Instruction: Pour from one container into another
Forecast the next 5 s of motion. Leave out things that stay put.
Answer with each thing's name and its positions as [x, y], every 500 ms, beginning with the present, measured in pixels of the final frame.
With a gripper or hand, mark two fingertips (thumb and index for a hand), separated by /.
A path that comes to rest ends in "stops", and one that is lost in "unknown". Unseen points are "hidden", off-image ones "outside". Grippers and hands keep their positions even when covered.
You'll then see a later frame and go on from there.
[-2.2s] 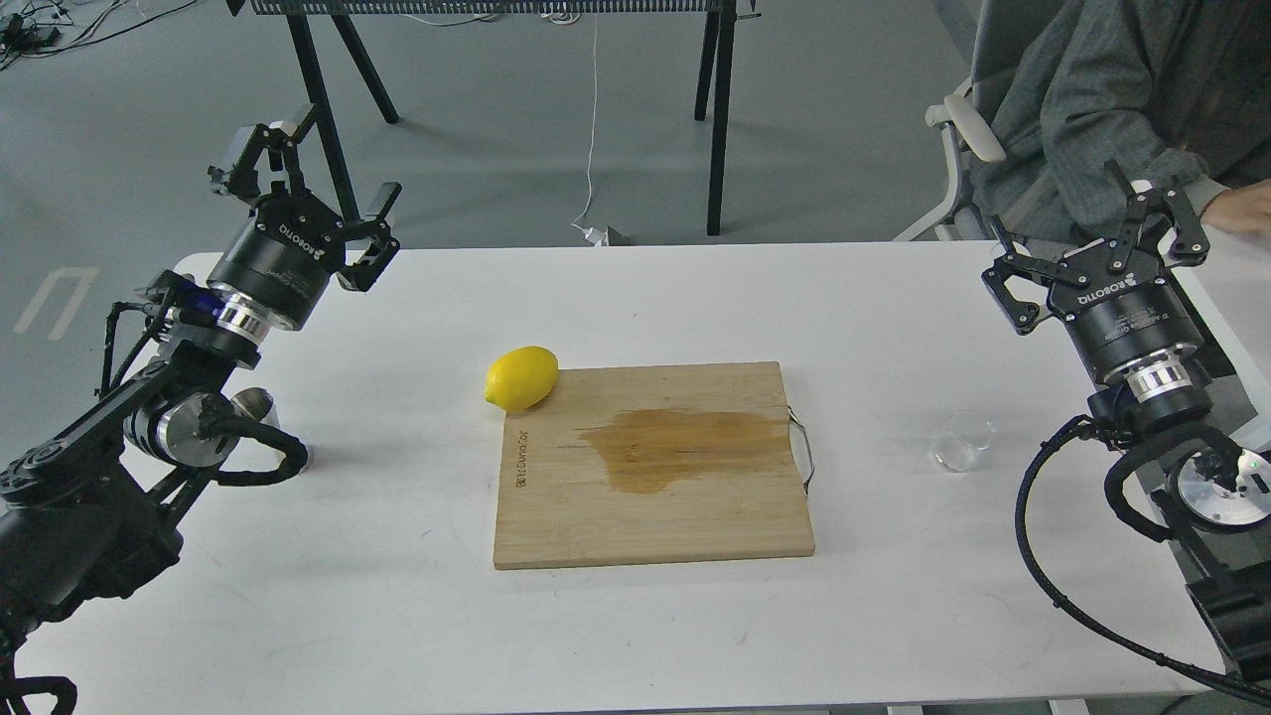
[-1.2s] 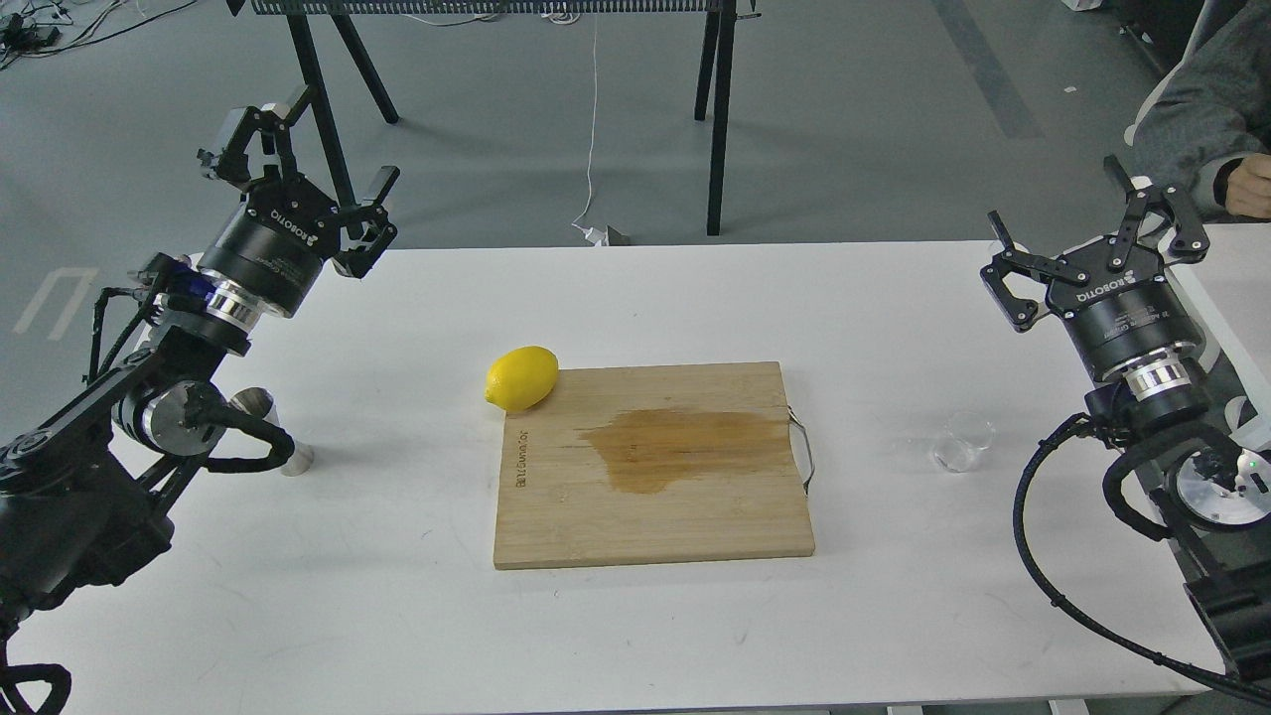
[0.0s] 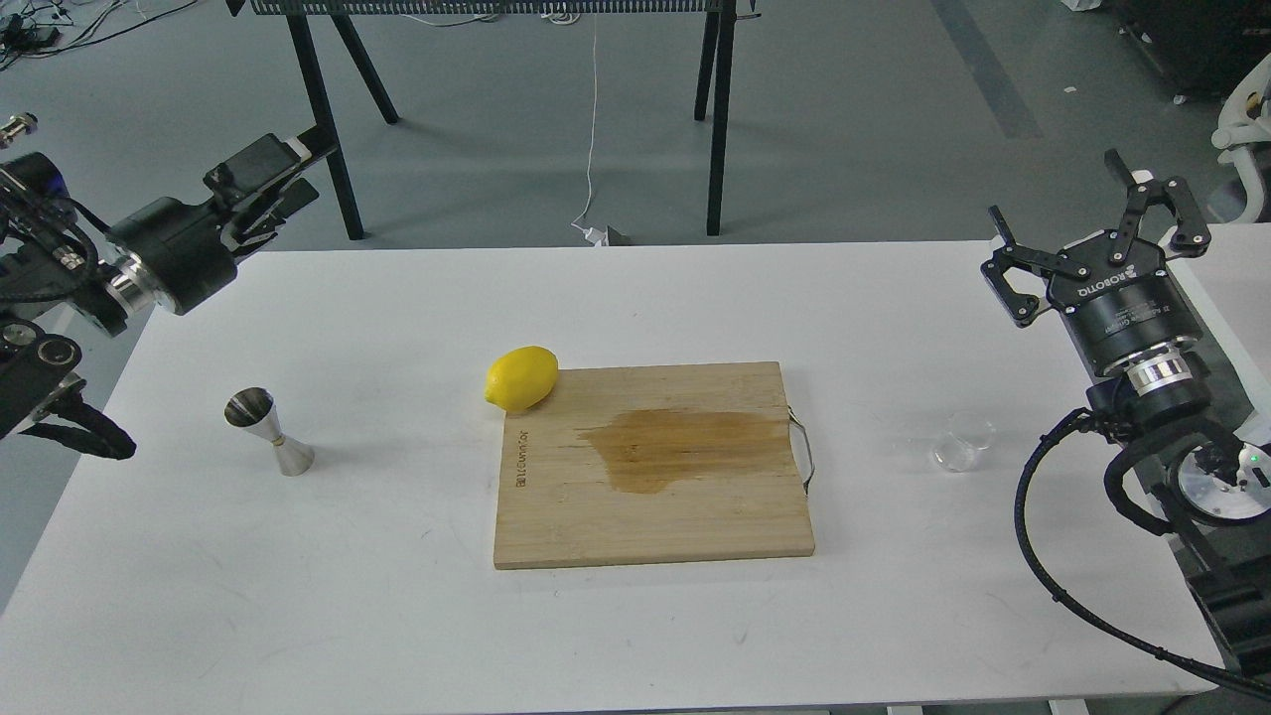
robot's left gripper: [326, 142]/[306, 185] [290, 220]/[230, 222] [270, 299]/[204, 301] [287, 338]/[221, 340] [287, 366]/[221, 370] [293, 383]/[227, 387] [307, 408]/[242, 413] [315, 414]/[251, 421] [320, 417]/[261, 424] [320, 417]/[271, 424] [317, 420]/[283, 423]

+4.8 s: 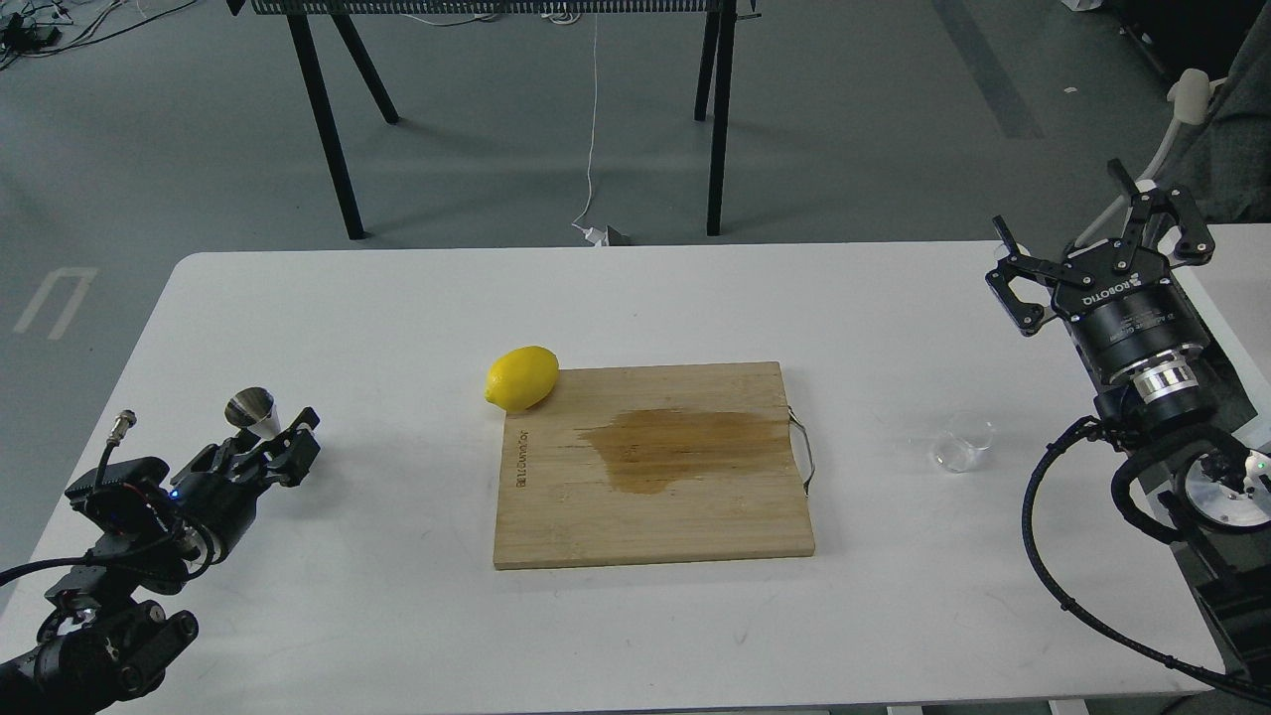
steel jigger: [270, 431] [272, 431] [267, 431] [263, 399] [295, 272] [436, 222] [605, 275] [654, 329] [651, 374] [630, 377] [628, 383]
robot's left gripper: [313, 416]/[272, 422] [311, 423]/[284, 426] [300, 421]/[288, 422] [296, 401]/[287, 402] [325, 272]/[316, 272] [518, 204]/[510, 201] [639, 277]/[631, 274] [701, 336]/[693, 332] [687, 381]/[679, 376] [661, 381]/[653, 377] [661, 386]/[652, 381]
robot's right gripper: [1113, 164]/[1006, 215] [1112, 166]/[1006, 217] [1112, 167]/[1006, 217] [1112, 166]/[1006, 216] [1116, 162]/[1009, 212] [1134, 143]/[1029, 197] stops

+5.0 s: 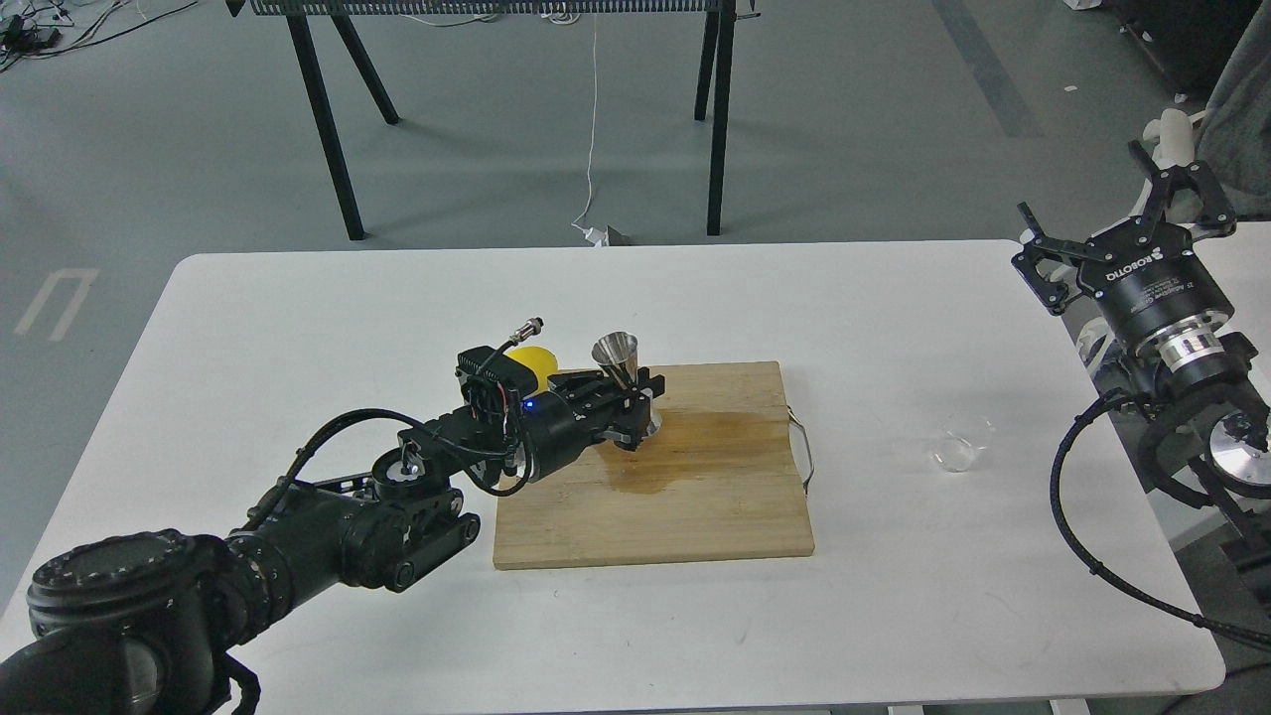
steel jigger: [628, 383] [626, 395] [634, 414] [635, 418] [638, 422] stops
robot's left gripper: [661, 387]/[652, 382] [663, 400]/[650, 393] [675, 410]/[655, 399] [675, 411]/[655, 399] [681, 414]/[654, 398] [702, 434]/[659, 408] [701, 441]/[657, 415] [699, 447]/[654, 422] [681, 442]/[637, 417] [658, 451]/[616, 426] [623, 458]/[581, 433]

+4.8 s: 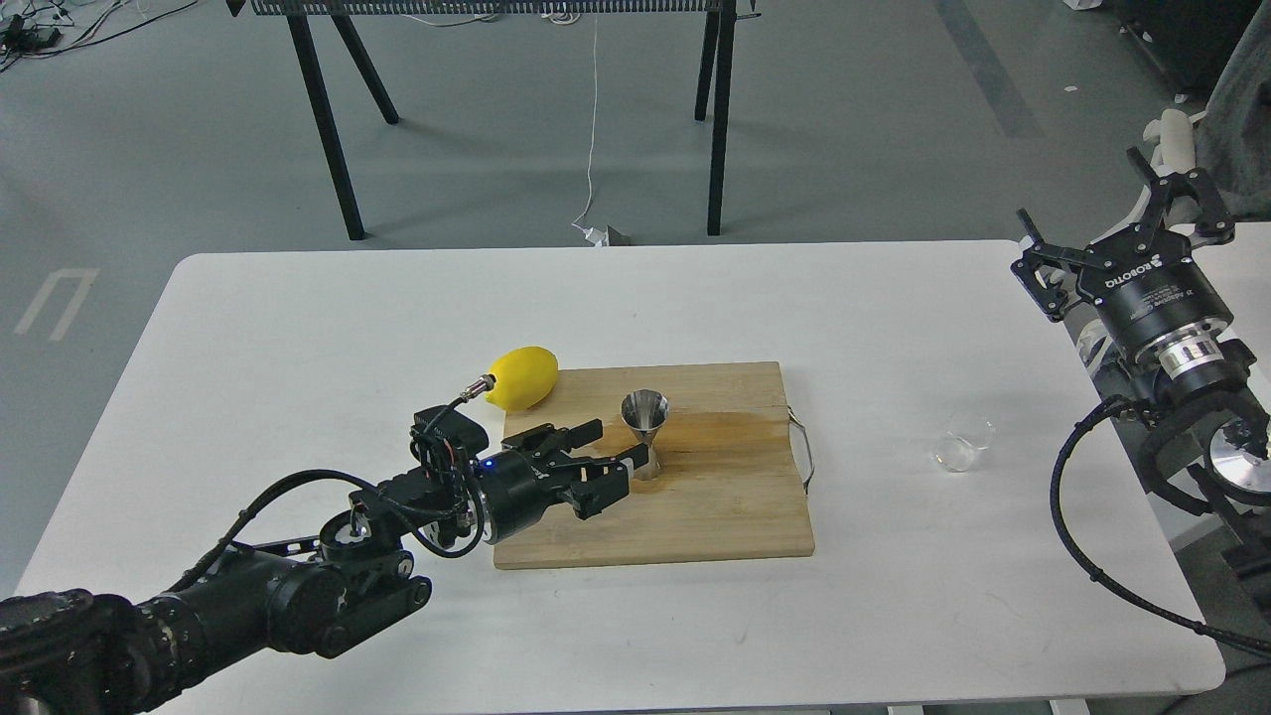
robot's left gripper: [646, 457]/[604, 432] [548, 474]/[506, 451] [425, 359]/[382, 359] [417, 231]/[395, 264] [314, 136]/[322, 196] [302, 134]/[320, 200] [321, 168]/[336, 232] [323, 173]/[338, 236] [322, 178]/[338, 242] stops
robot's right gripper: [1132, 153]/[1030, 208] [1128, 154]/[1026, 209] [1122, 158]/[1021, 211] [1119, 157]/[1018, 211] [1107, 160]/[1007, 213] [1119, 210]/[1015, 237] [1112, 324]/[1015, 338] [1092, 389]/[1002, 401] [1057, 428]/[973, 441] [1040, 440]/[958, 453] [1018, 443]/[939, 458]

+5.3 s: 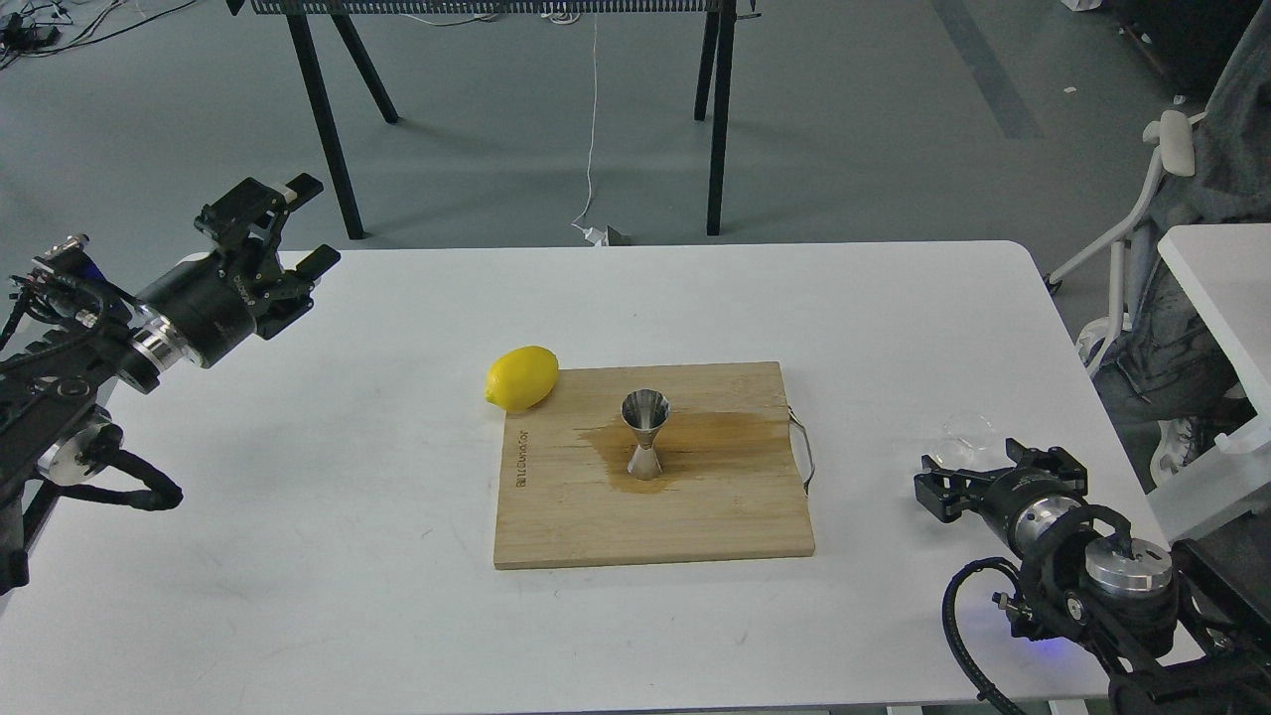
small clear glass cup: [961, 445] [961, 445] [961, 445] [961, 444] [961, 440] [960, 435] [951, 427] [915, 377] [836, 298] [728, 287] [700, 308]
robot's right gripper: [1012, 444]/[935, 458] [1002, 441]/[927, 455] [995, 440]/[932, 452] [991, 435]/[936, 446] [985, 428]/[940, 438] [982, 427]/[942, 436] [974, 425]/[938, 434] [942, 364]/[907, 378] [846, 277]/[816, 302] [739, 262]/[716, 295] [671, 282]/[658, 320]

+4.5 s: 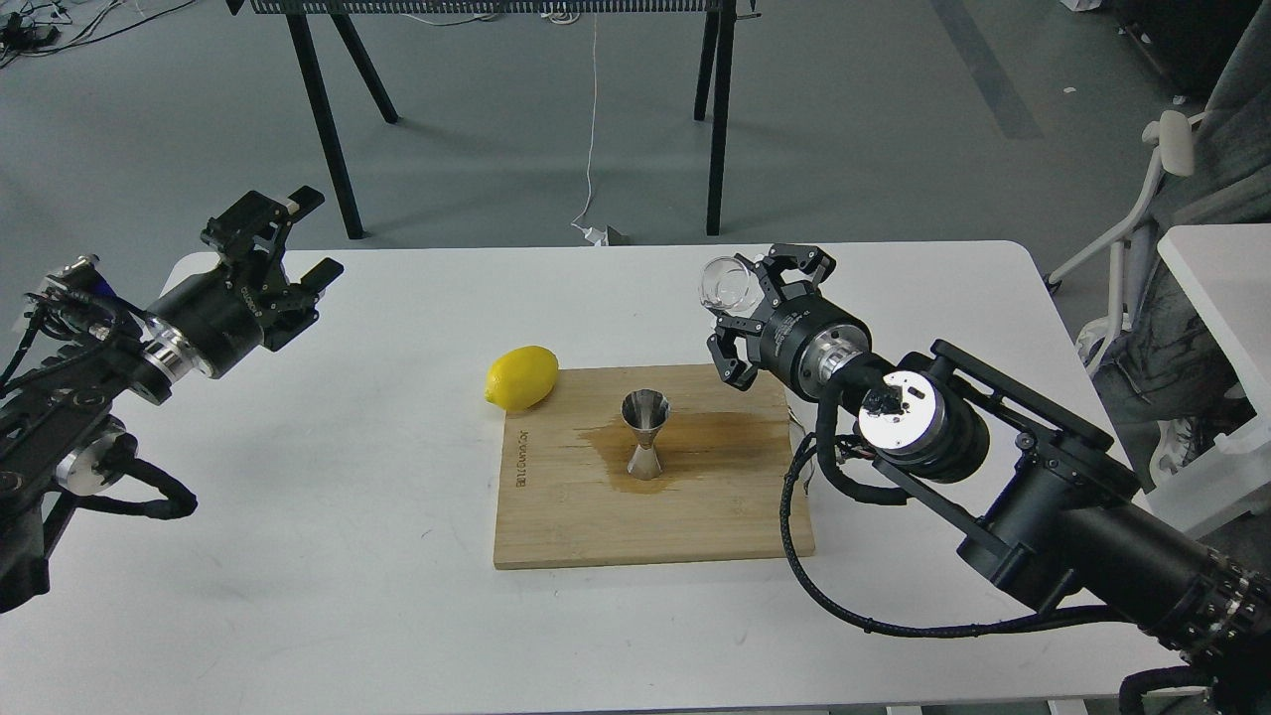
small clear glass cup: [729, 286] [701, 307] [673, 328] [678, 337] [670, 346] [657, 357] [643, 369] stops
human hand: outside outside outside [1203, 168]/[1187, 184] [1150, 207]/[1134, 222] stops
robot's right gripper: [742, 261]/[718, 294] [673, 281]/[660, 319] [670, 296]/[663, 336] [680, 308]/[680, 347] [668, 310]/[672, 348] [656, 328]/[663, 365] [634, 333]/[645, 368] [634, 337]/[649, 370] [633, 333]/[651, 364] stops

